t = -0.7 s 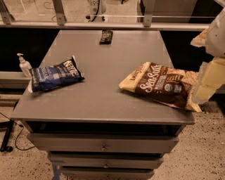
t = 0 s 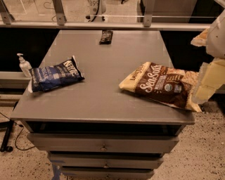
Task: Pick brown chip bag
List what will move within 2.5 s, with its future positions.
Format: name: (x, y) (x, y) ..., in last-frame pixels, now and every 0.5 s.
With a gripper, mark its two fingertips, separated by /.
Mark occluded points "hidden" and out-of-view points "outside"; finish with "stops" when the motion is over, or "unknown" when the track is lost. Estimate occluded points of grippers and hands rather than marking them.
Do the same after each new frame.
brown chip bag: (167, 86) (167, 86) (166, 86) (165, 85) (162, 82) (158, 69)
robot gripper: (196, 102)/(192, 43) (188, 100)/(189, 48) (181, 97)/(186, 56) (174, 94)/(179, 68) (171, 89)/(175, 74) (170, 73)/(174, 60)

